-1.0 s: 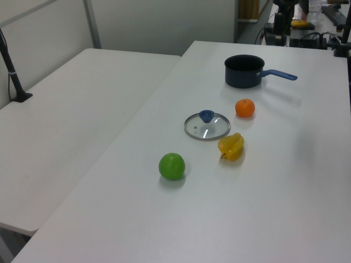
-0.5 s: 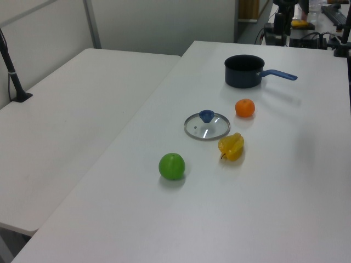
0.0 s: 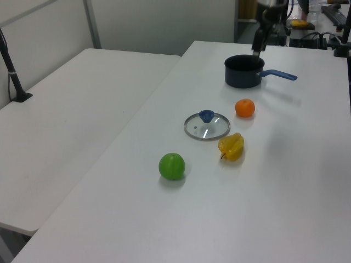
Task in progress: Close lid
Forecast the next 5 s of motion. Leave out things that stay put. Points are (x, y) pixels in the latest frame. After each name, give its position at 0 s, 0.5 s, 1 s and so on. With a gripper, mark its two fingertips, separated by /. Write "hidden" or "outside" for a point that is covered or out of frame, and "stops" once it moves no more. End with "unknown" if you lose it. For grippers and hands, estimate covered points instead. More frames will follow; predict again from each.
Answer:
glass lid with blue knob: (207, 125) (207, 125) (207, 125) (207, 126) (206, 124) (207, 108) (222, 71) (242, 55) (246, 56) (245, 59) (243, 59)
gripper: (261, 52)/(255, 62) (229, 88)/(223, 99) (213, 105)/(206, 117) (210, 111)/(204, 124) (208, 114)/(204, 123) (209, 102)/(203, 109) (225, 59)/(216, 65) (247, 44)/(239, 49) (251, 45)/(242, 50) (250, 50)/(241, 54) (246, 51)/(238, 55)

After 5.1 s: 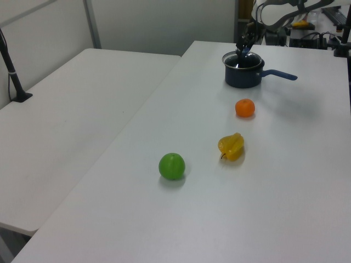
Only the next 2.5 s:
gripper: (246, 51)/(238, 55) (247, 52)/(239, 56) (249, 53)/(240, 58) (251, 51)/(239, 57) (239, 43)/(226, 50) (251, 42)/(241, 52)

